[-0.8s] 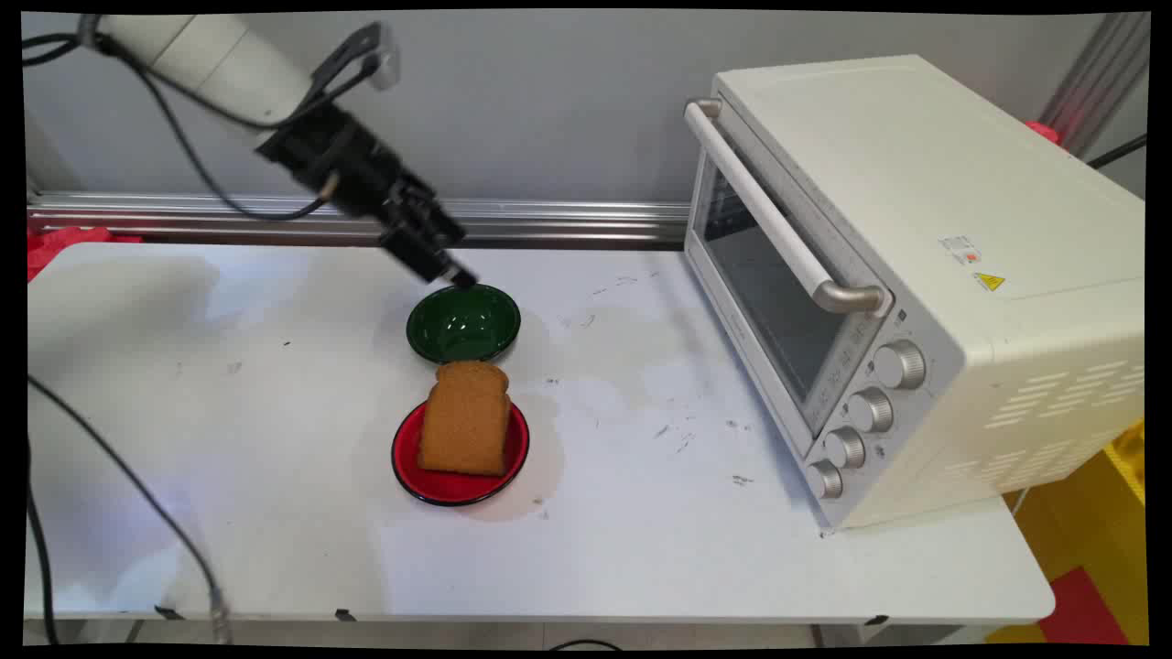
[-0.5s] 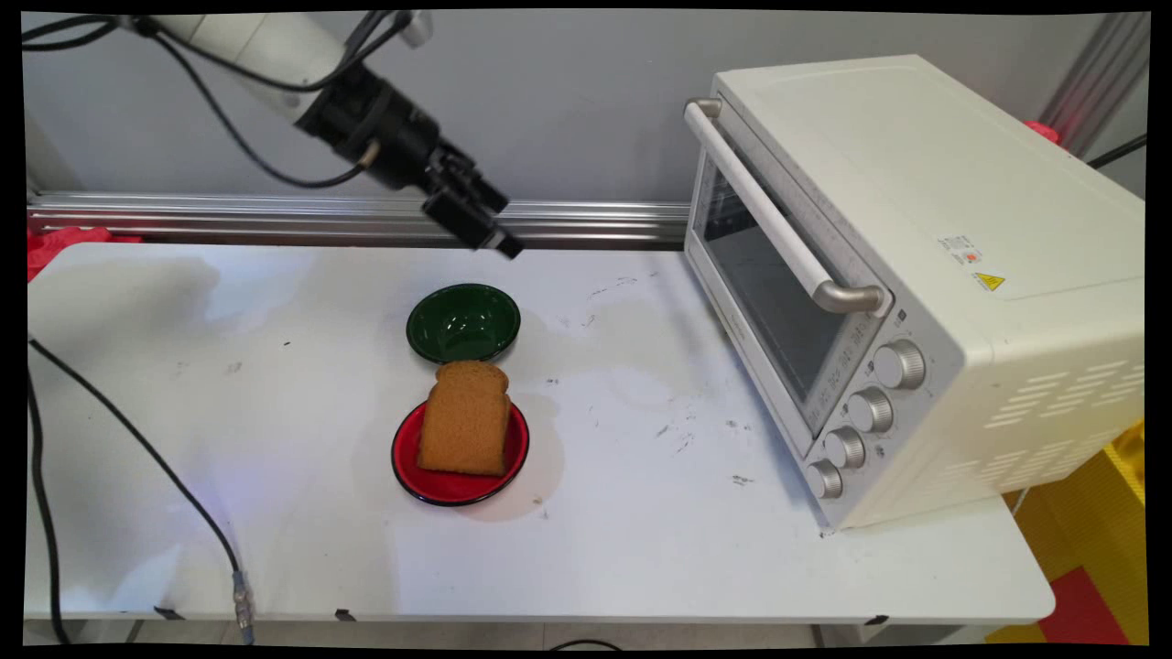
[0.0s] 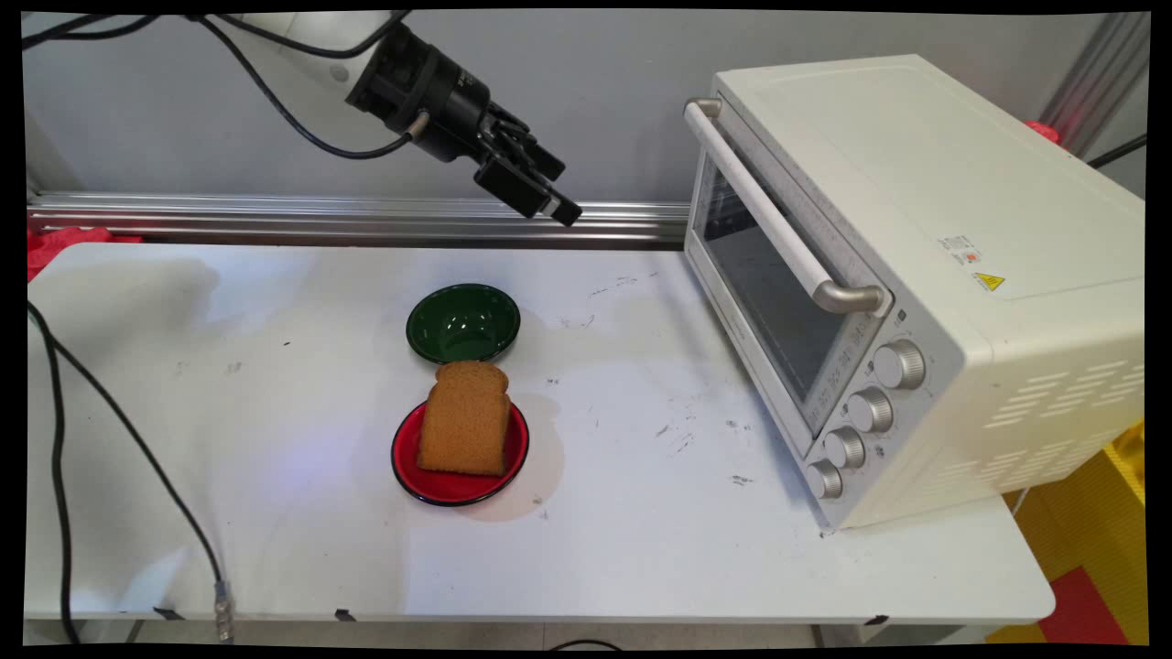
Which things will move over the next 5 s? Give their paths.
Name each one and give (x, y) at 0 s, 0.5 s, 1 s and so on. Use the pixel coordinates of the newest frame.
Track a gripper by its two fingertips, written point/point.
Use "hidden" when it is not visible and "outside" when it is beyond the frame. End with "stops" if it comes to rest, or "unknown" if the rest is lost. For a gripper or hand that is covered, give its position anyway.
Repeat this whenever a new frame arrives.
toaster oven door: (767, 258) (767, 258) (767, 258) (767, 258) (767, 258) (767, 258) (765, 259) (763, 260) (749, 266) (719, 280) (694, 293)
black robot gripper: (569, 220)/(577, 210) (582, 213)/(589, 205) (607, 207)/(613, 200) (666, 188)/(672, 181) (723, 159)/(729, 152) (754, 161)/(760, 154) (764, 173)/(770, 166) (765, 189)/(771, 182) (742, 208)/(747, 201) (696, 242)/(701, 235) (656, 271)/(662, 264)

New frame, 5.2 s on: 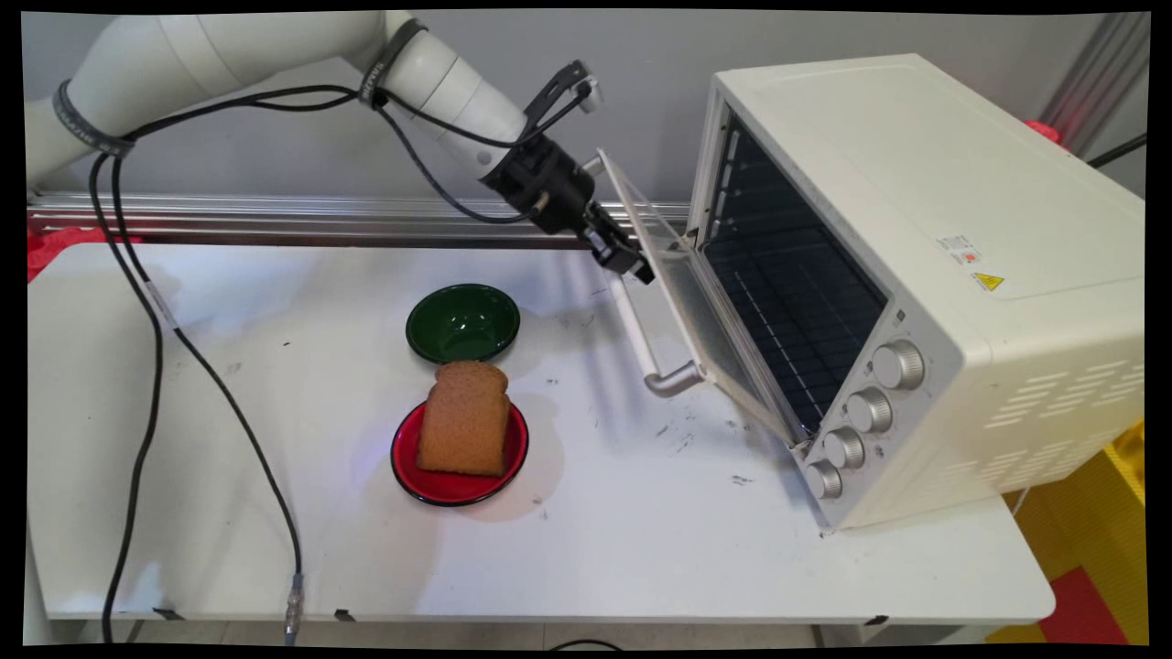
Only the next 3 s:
toaster oven door: (687, 297) (678, 305) (671, 311) (665, 318) (660, 327) (654, 334) (652, 337)
black robot gripper: (645, 280)/(650, 273) (624, 296)/(629, 288) (612, 304)/(618, 297) (602, 317)/(607, 310) (592, 334)/(596, 326) (582, 345)/(586, 338) (579, 348)/(582, 341)

